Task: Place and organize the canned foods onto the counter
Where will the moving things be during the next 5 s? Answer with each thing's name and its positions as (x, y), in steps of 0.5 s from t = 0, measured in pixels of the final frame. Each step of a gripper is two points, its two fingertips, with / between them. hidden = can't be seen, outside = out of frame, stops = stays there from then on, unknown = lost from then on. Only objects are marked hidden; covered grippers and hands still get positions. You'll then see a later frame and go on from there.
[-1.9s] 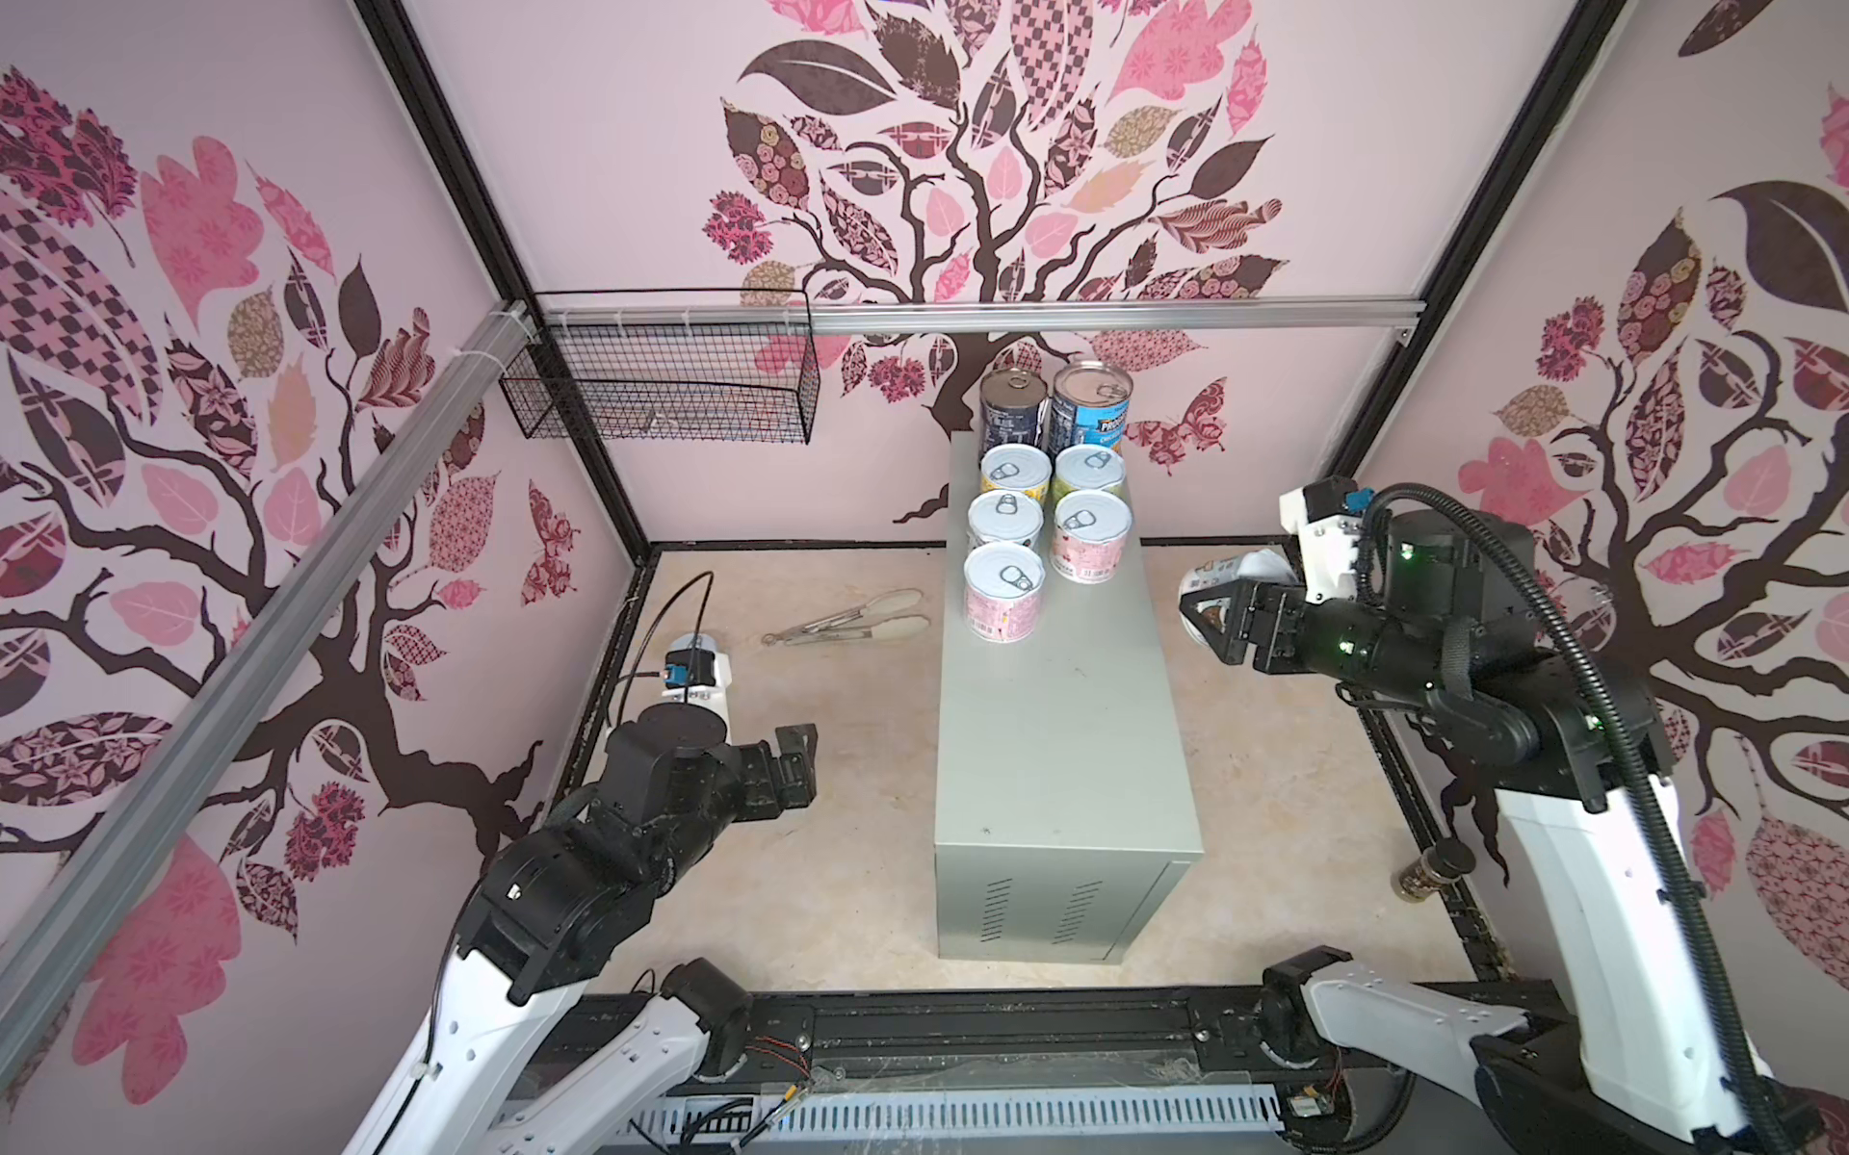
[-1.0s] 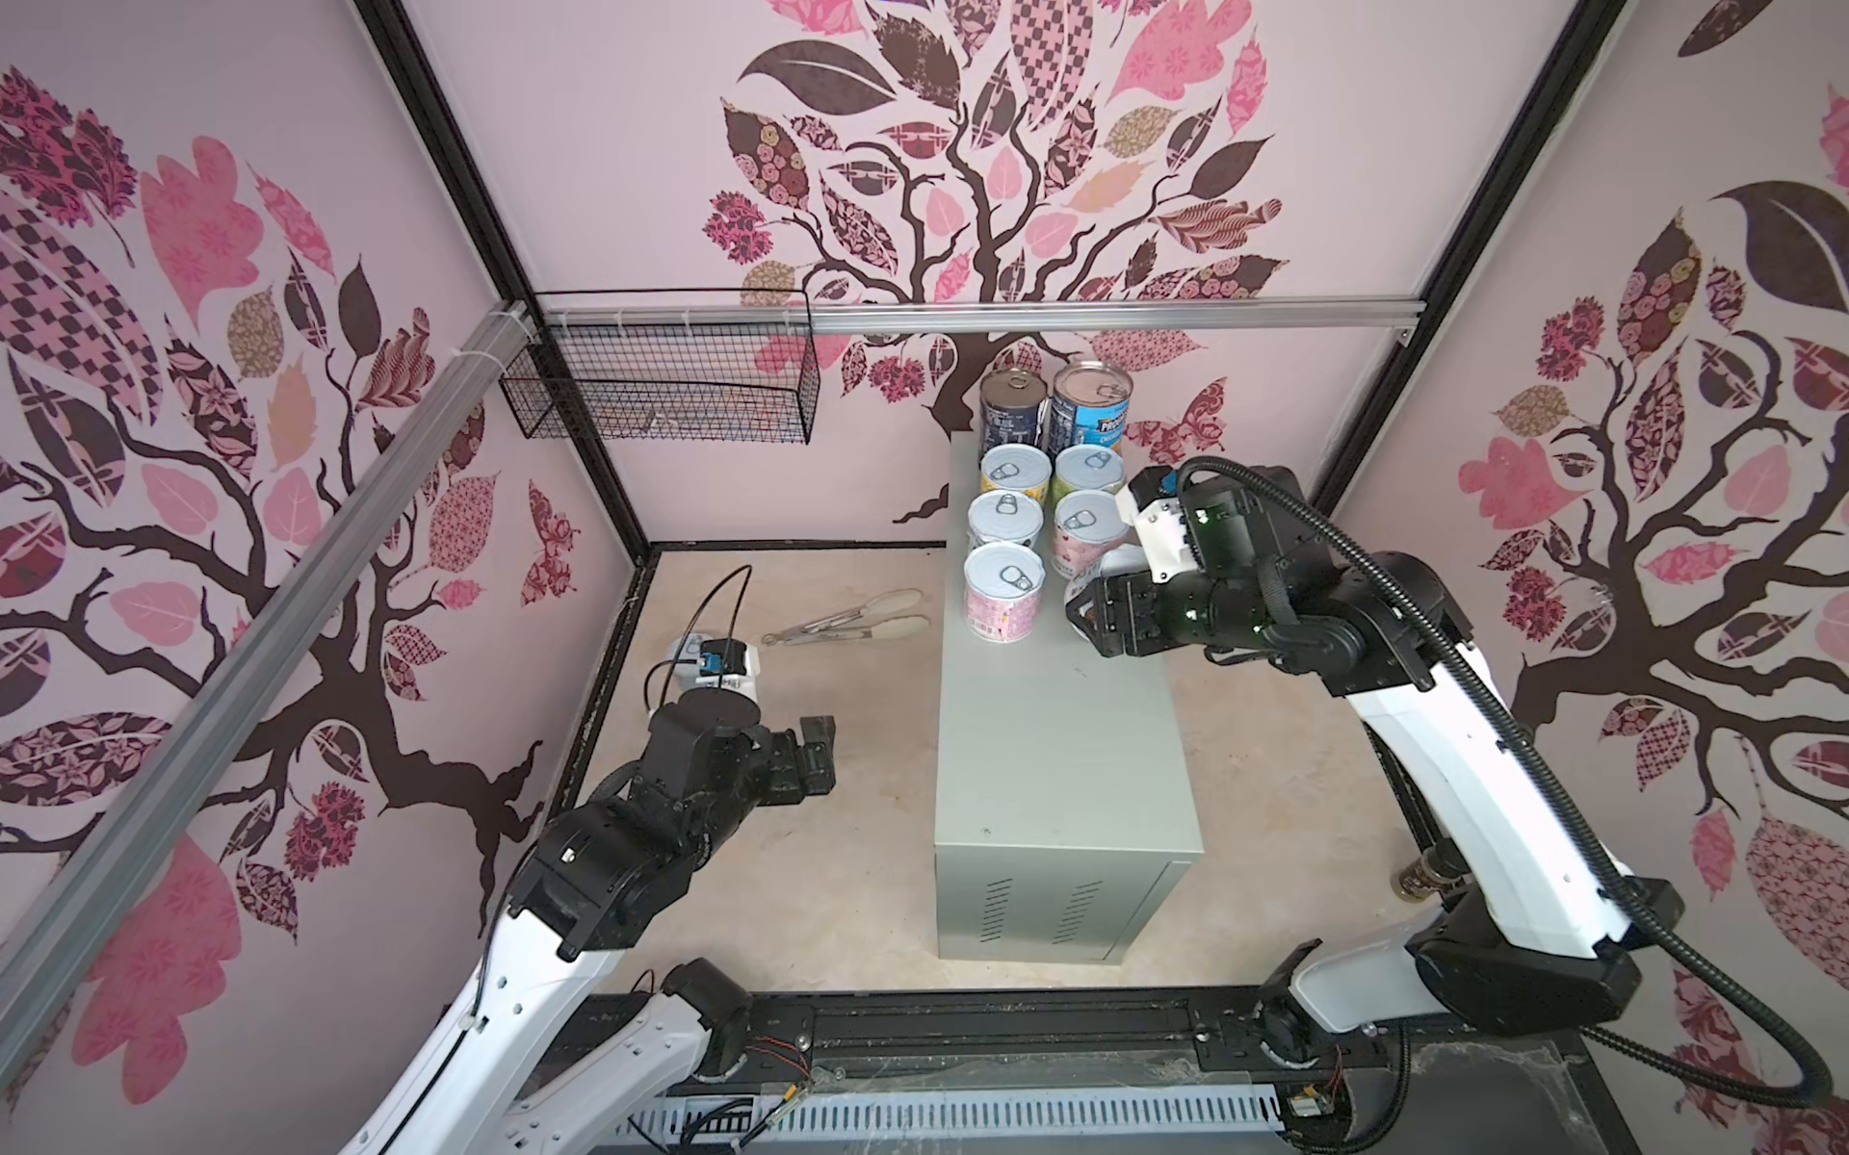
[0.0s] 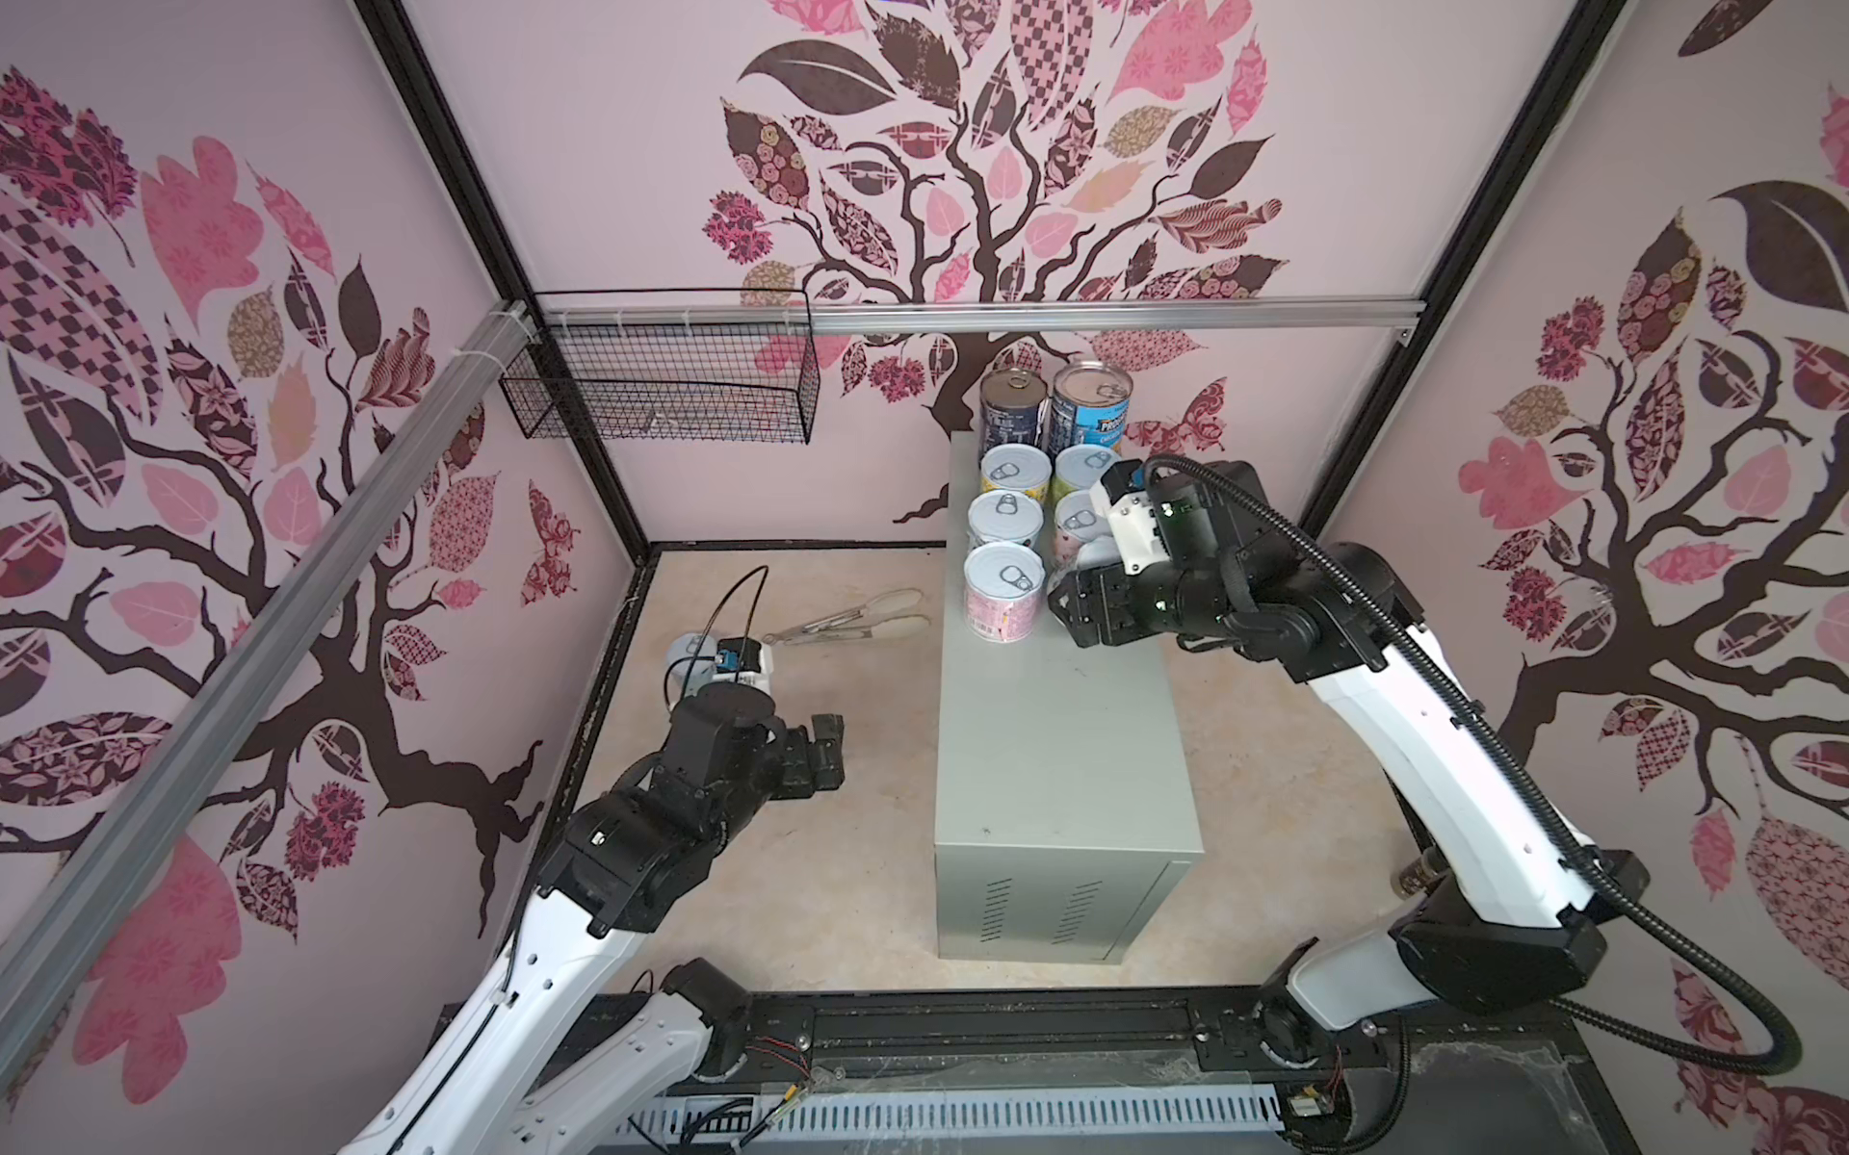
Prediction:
left gripper: (835, 719)/(832, 780) (835, 716)/(834, 776) (834, 714)/(834, 774) (829, 716)/(829, 777) (826, 716)/(826, 776) (826, 713)/(826, 774) (818, 698)/(826, 756) (797, 672)/(810, 721) (762, 632)/(777, 672) (740, 618)/(752, 657) (720, 624)/(728, 668)
right gripper: (1046, 595)/(1083, 644) (1054, 577)/(1088, 634) (1075, 573)/(1110, 639) (1126, 617)/(1175, 691) (1098, 637)/(1144, 705) (1083, 629)/(1130, 693) (1108, 636)/(1151, 706) (1175, 651)/(1202, 724) (1206, 679)/(1209, 733) (1192, 707)/(1193, 753) (1184, 730)/(1193, 785)

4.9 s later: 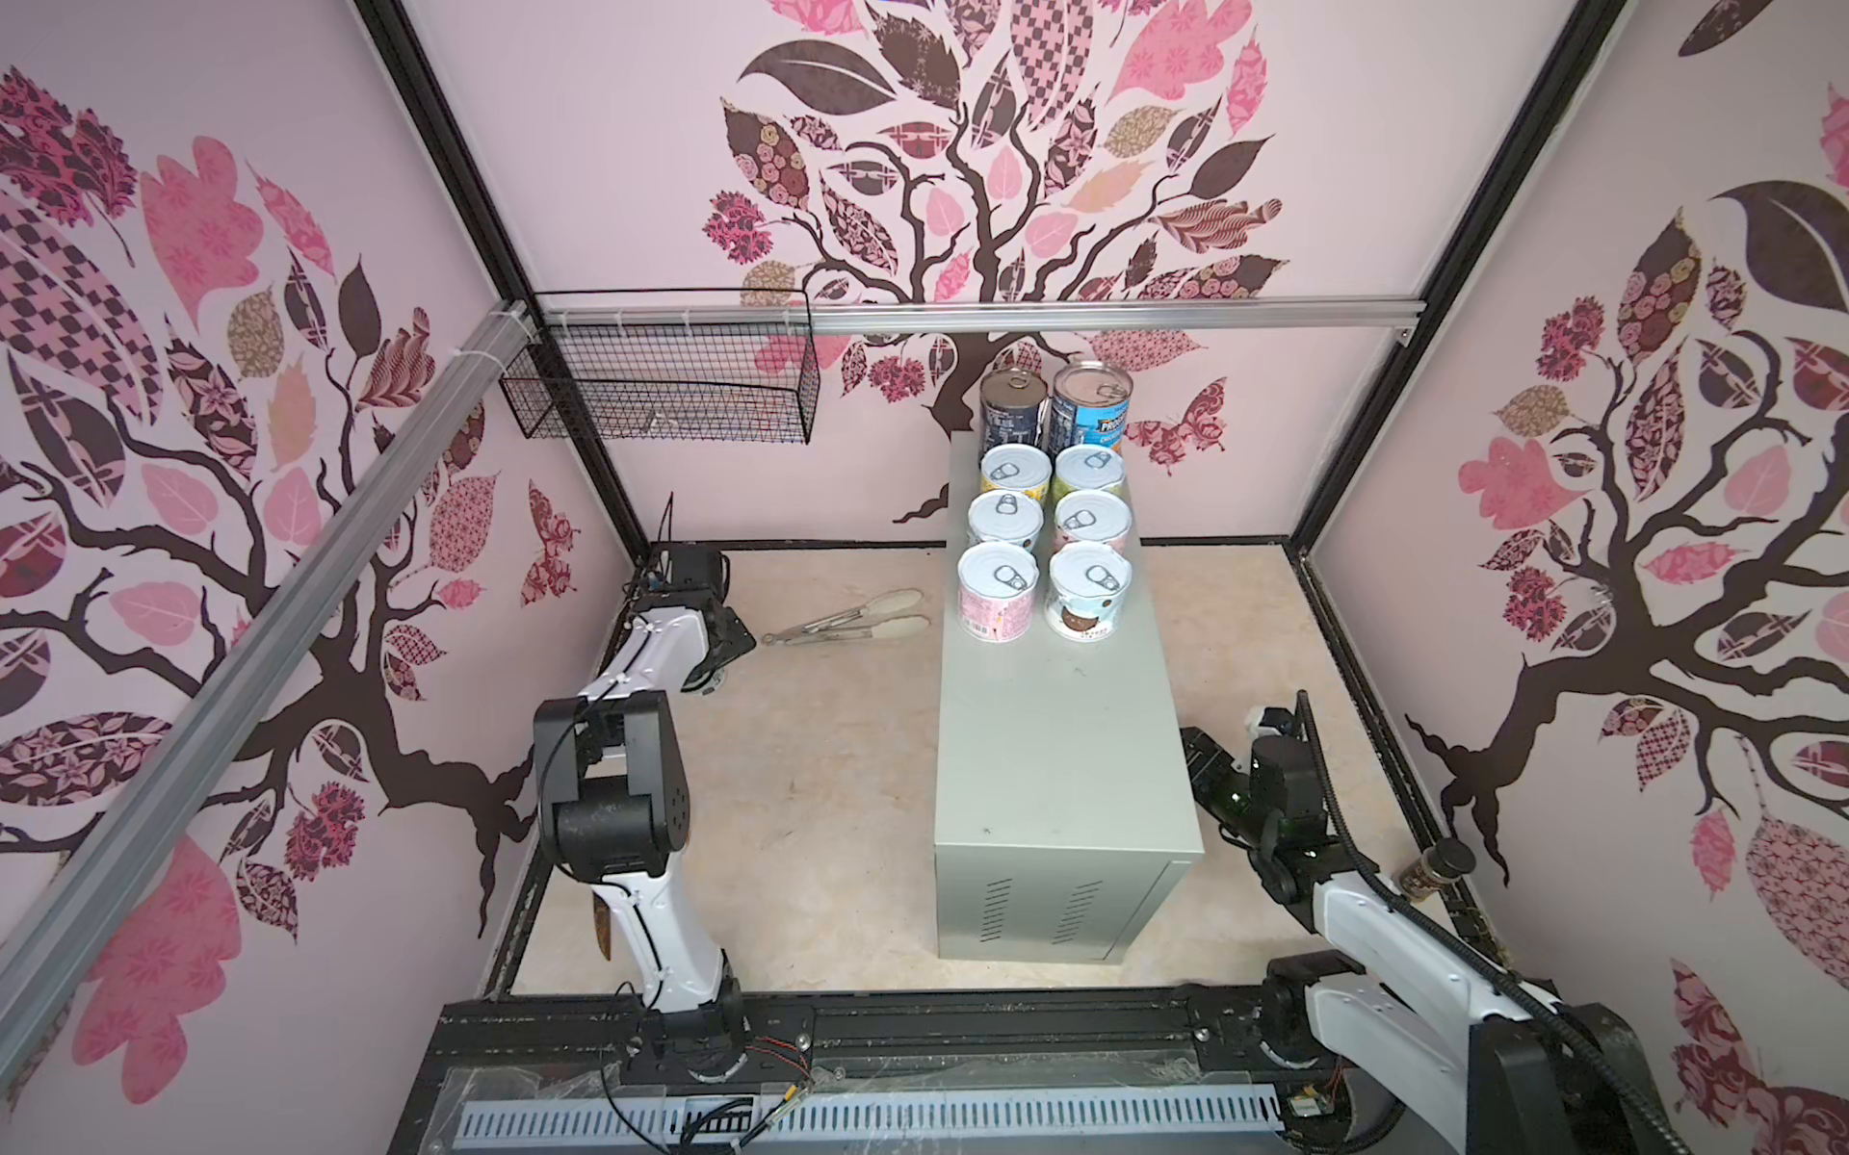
teal can: (696, 667) (696, 667) (696, 667) (696, 667) (696, 667) (696, 660) hidden hidden (830, 585) (910, 618) hidden
left gripper: (722, 624)/(731, 667) (713, 628)/(719, 670) (711, 633)/(719, 673) (710, 636)/(719, 676) (709, 639)/(718, 677) (712, 632)/(723, 672) (741, 576)/(757, 619) (794, 572)/(806, 626) (859, 570)/(855, 638) (958, 623)/(922, 706) (1082, 703)/(1030, 784)

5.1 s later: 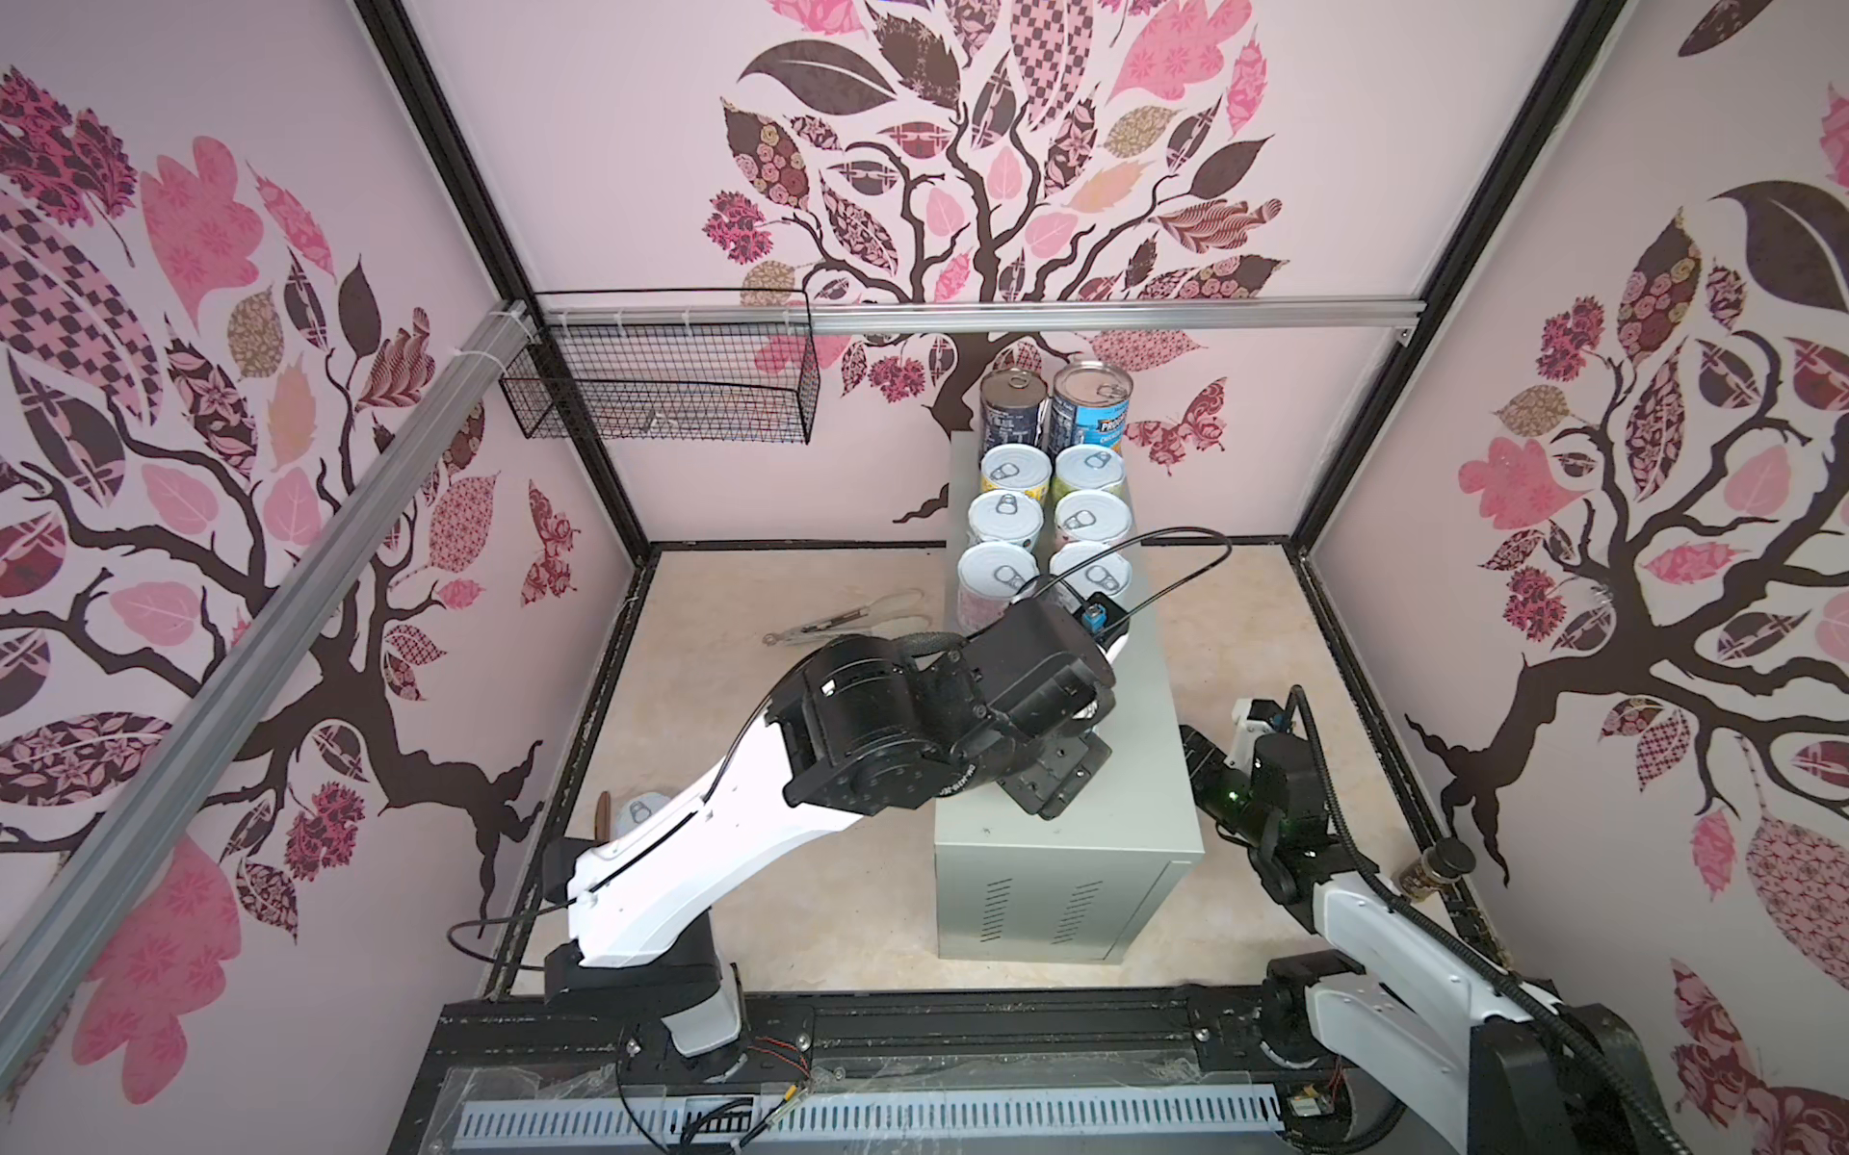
left gripper: (1106, 719)/(1052, 800) (1147, 684)/(1098, 759) (1153, 658)/(1106, 731) (1159, 658)/(1109, 731) (1155, 659)/(1104, 732) (1065, 628)/(1022, 713) (885, 589)/(871, 665) (816, 609)/(823, 662) (764, 653)/(766, 694) (708, 713)/(686, 761) (666, 760)/(645, 807)
right gripper: (1182, 725)/(1193, 783) (1182, 725)/(1193, 783) (1182, 725)/(1193, 783) (1182, 725)/(1193, 783) (1181, 723)/(1193, 780) (1179, 706)/(1189, 760) (1177, 666)/(1183, 715) stops

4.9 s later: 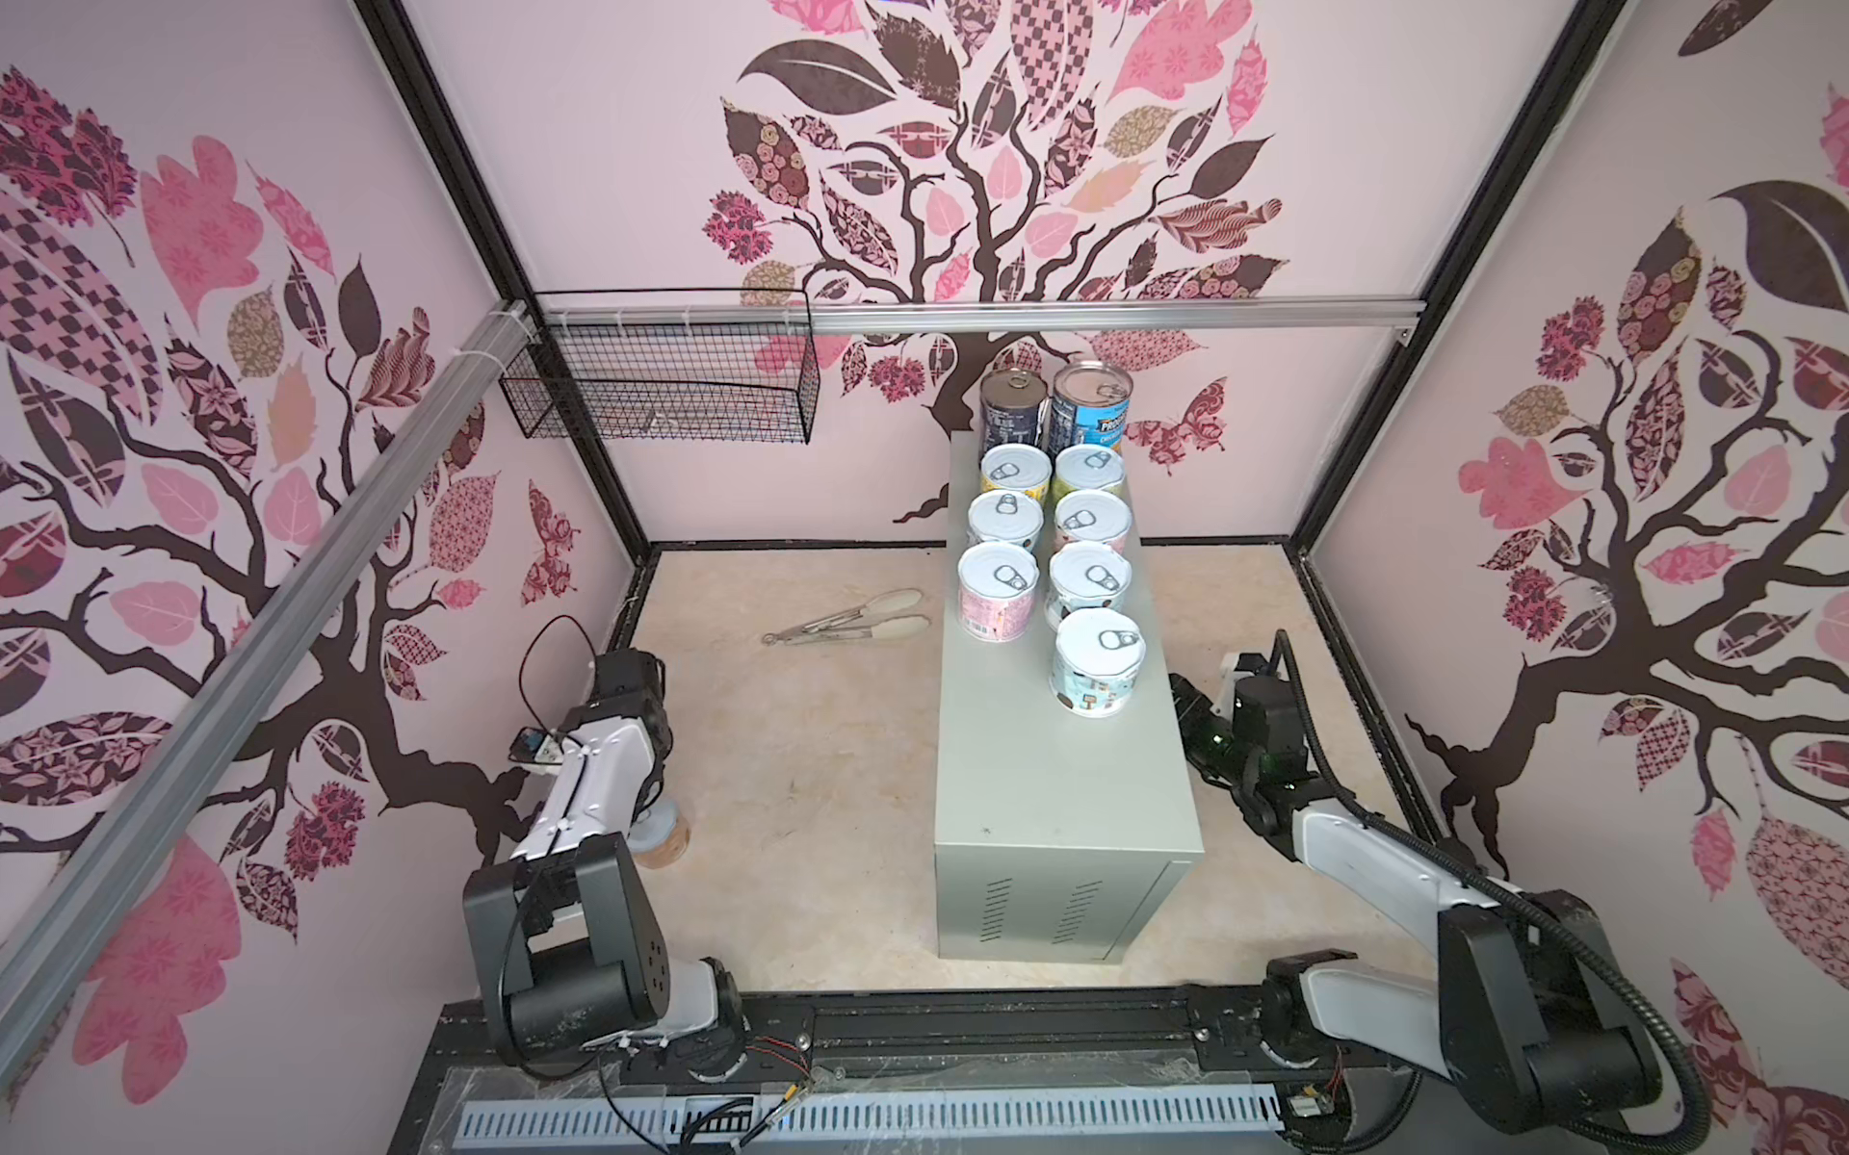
orange can: (656, 832) (656, 832) hidden hidden hidden hidden hidden hidden (887, 664) hidden hidden
left gripper: (665, 757)/(644, 803) (673, 774)/(647, 823) (685, 780)/(657, 835) (697, 786)/(666, 847) (719, 751)/(698, 813) (748, 689)/(743, 748) (777, 627)/(788, 683) (833, 634)/(831, 698) (896, 658)/(873, 734) (959, 665)/(924, 743) (1021, 662)/(982, 735)

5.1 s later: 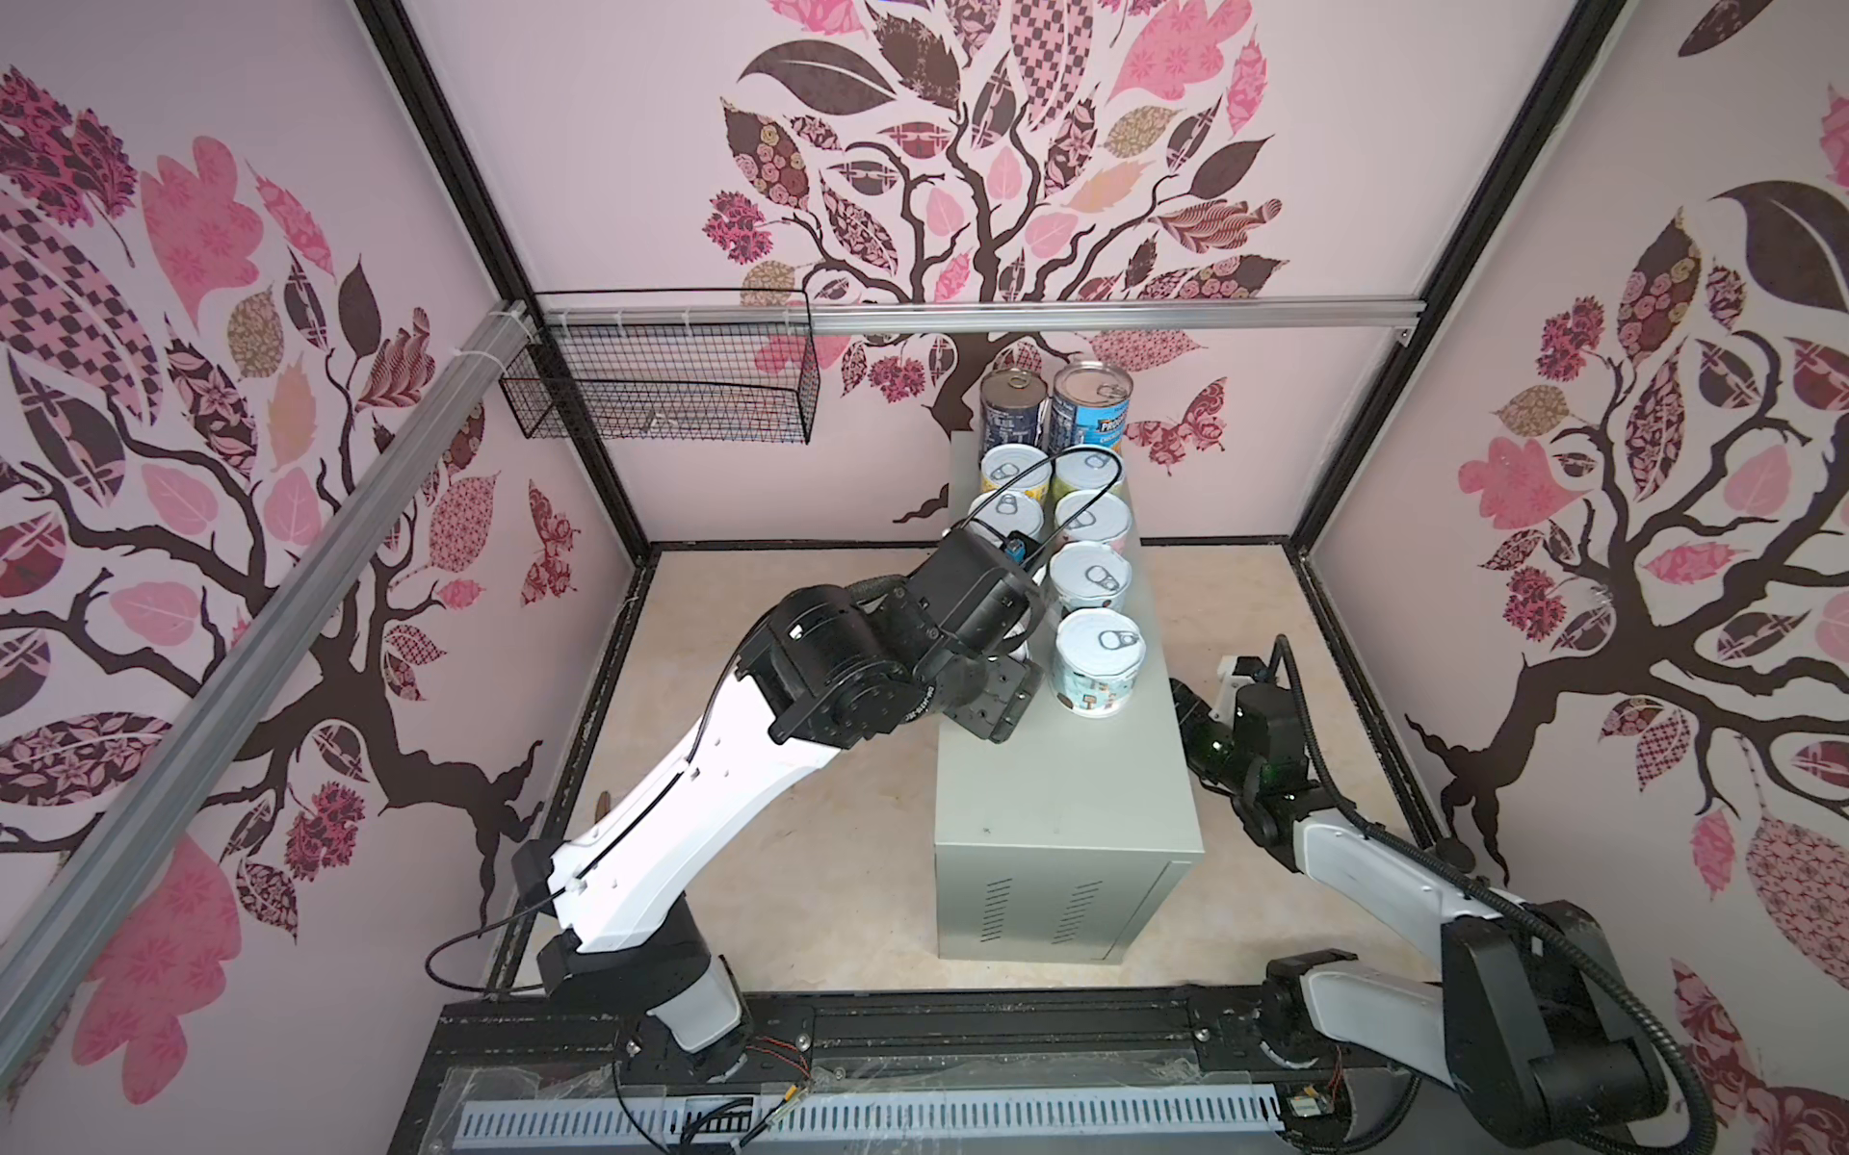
left gripper: (1037, 661)/(997, 733) (1054, 653)/(1016, 724) (1062, 653)/(1022, 722) (1000, 644)/(963, 722) (913, 654)/(891, 732) (919, 635)/(906, 711) (937, 632)/(925, 704) (951, 632)/(939, 702) (953, 619)/(942, 690) (929, 579)/(920, 647) (933, 560)/(928, 625)
right gripper: (1170, 681)/(1182, 733) (1170, 679)/(1181, 731) (1170, 668)/(1179, 723) (1176, 643)/(1184, 697) (1199, 618)/(1205, 681) (1164, 620)/(1175, 686) (1142, 622)/(1149, 687) (1130, 633)/(1126, 696) (1141, 624)/(1136, 685) (1152, 580)/(1151, 646) (1142, 558)/(1142, 621)

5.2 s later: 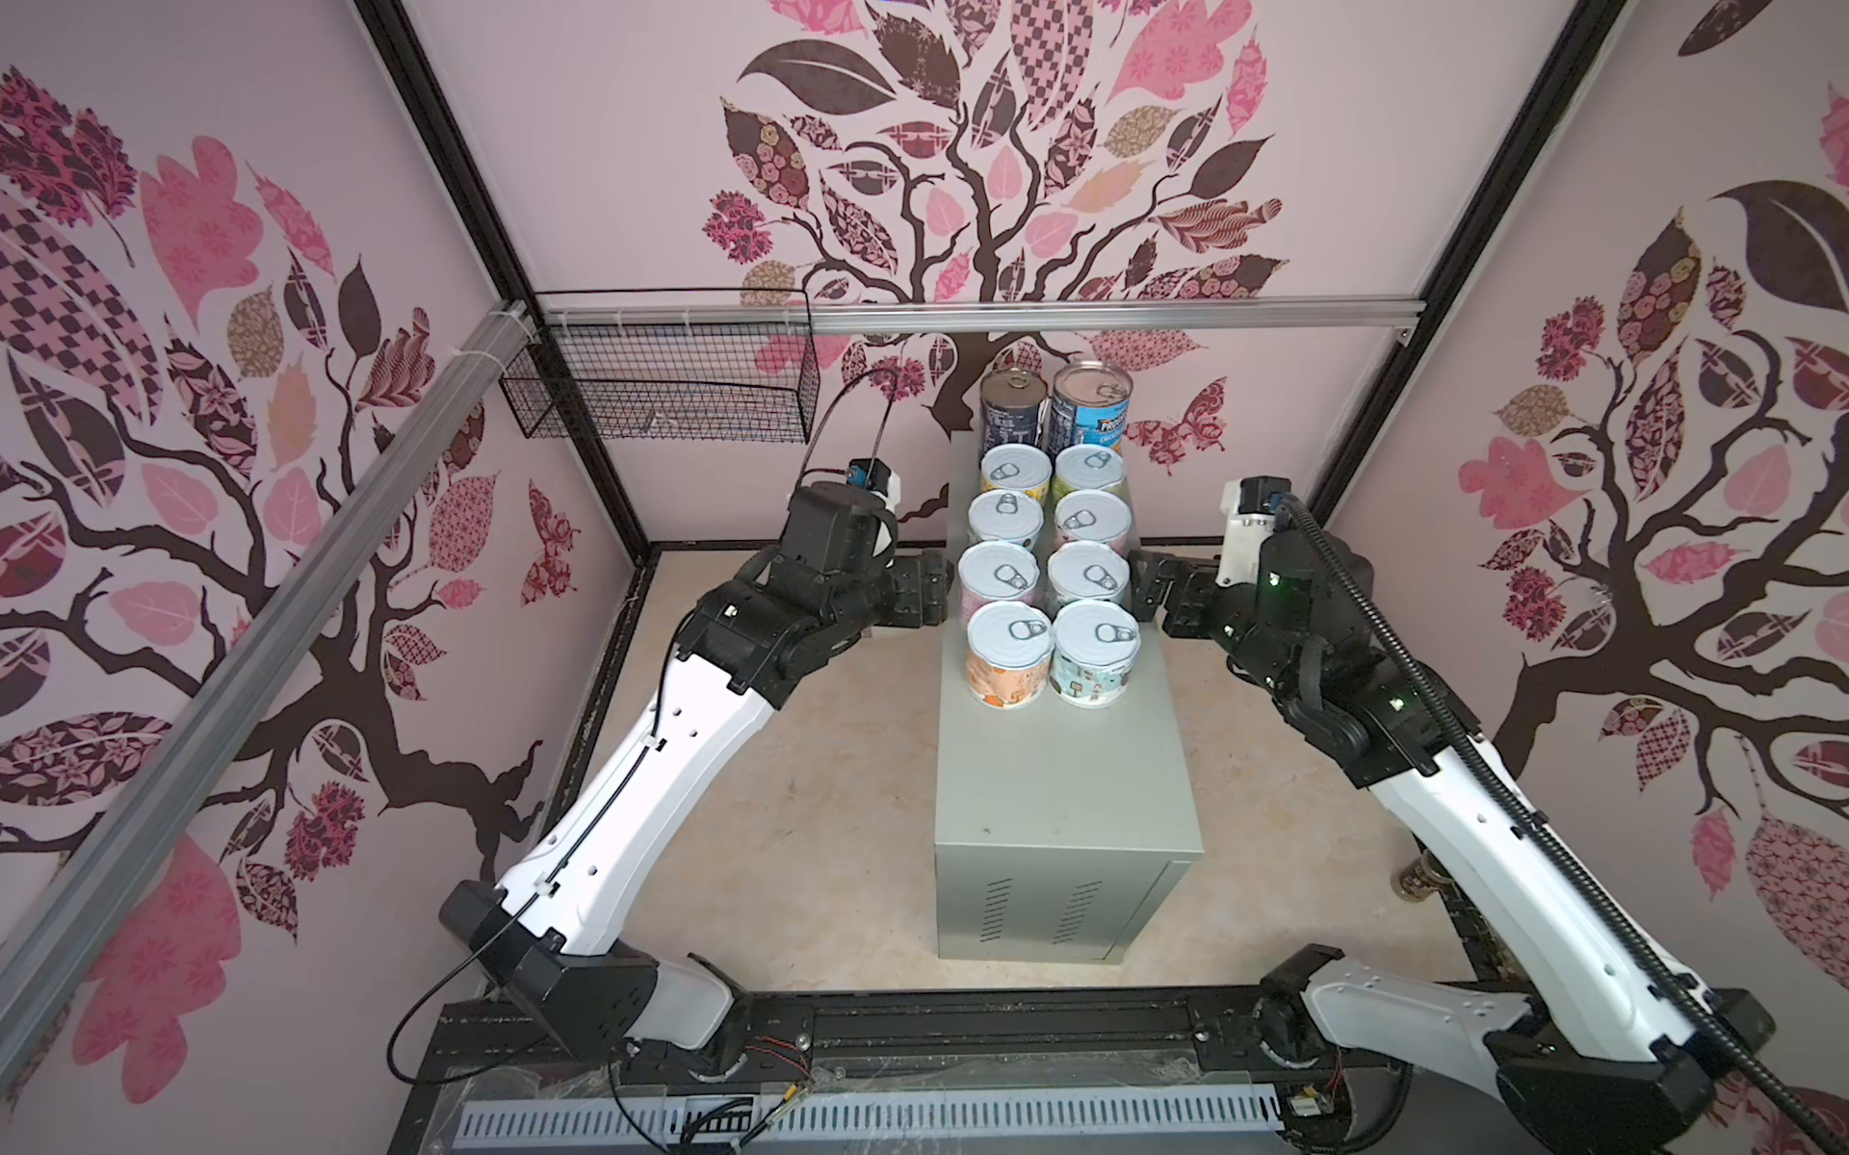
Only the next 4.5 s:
left gripper: (939, 557)/(936, 621) (965, 557)/(962, 621) (944, 527)/(943, 590) (932, 500)/(932, 563) (961, 495)/(961, 556) (951, 482)/(953, 544) (947, 452)/(952, 511) (964, 456)/(968, 512) (972, 459)/(975, 514) (935, 431)/(942, 484)
right gripper: (1135, 554)/(1135, 615) (1141, 552)/(1138, 612) (1156, 529)/(1158, 586) (1161, 510)/(1168, 564) (1143, 506)/(1148, 558) (1135, 493)/(1143, 545) (1146, 474)/(1155, 518) (1134, 466)/(1142, 509) (1130, 465)/(1138, 508) (1171, 443)/(1179, 482)

